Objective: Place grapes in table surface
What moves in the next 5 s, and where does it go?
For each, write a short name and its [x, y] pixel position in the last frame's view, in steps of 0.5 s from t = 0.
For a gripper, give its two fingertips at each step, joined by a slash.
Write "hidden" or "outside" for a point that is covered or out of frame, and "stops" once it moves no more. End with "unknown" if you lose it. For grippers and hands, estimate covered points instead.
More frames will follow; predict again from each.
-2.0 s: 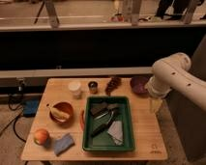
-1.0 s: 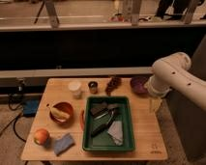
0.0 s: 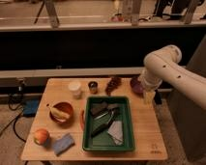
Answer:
robot's right gripper: [146, 103]/[138, 81] [140, 97]/[132, 76] [136, 94]/[128, 74] [133, 93]/[124, 73] [130, 91]/[121, 72] [126, 89]/[118, 70] [124, 88]/[115, 70] [122, 87]/[113, 70] [121, 87]/[112, 71] [119, 88]/[110, 72] [118, 89]/[109, 73]

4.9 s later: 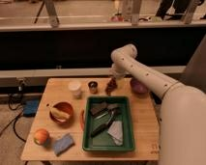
robot's right gripper: [118, 89]/[109, 73] [117, 90]/[109, 75] [117, 92]/[109, 77] [116, 92]/[110, 80] [117, 94]/[108, 80] [118, 94]/[107, 82] [116, 92]/[106, 81] [114, 90]/[110, 86] [115, 83]/[114, 82] [114, 81]/[114, 80] [115, 81]/[112, 78]

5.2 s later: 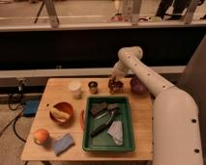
bunch of dark red grapes: [115, 85] [115, 79] [114, 74] [114, 75] [114, 76] [114, 78] [114, 79] [113, 79] [113, 80] [113, 81] [113, 83]
robot's right gripper: [114, 80]/[113, 79] [113, 74]/[112, 73] [113, 69]/[112, 68] [113, 66]/[112, 65] [113, 66]/[112, 65] [113, 71]/[112, 70] [113, 75]/[112, 74] [113, 75]/[112, 74] [113, 76]/[112, 75] [112, 76]/[111, 75] [113, 78]/[112, 77]

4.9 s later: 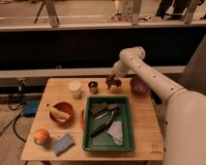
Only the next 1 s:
robot's right gripper: [112, 78]/[112, 77] [113, 80]/[113, 79] [116, 85]/[110, 77]

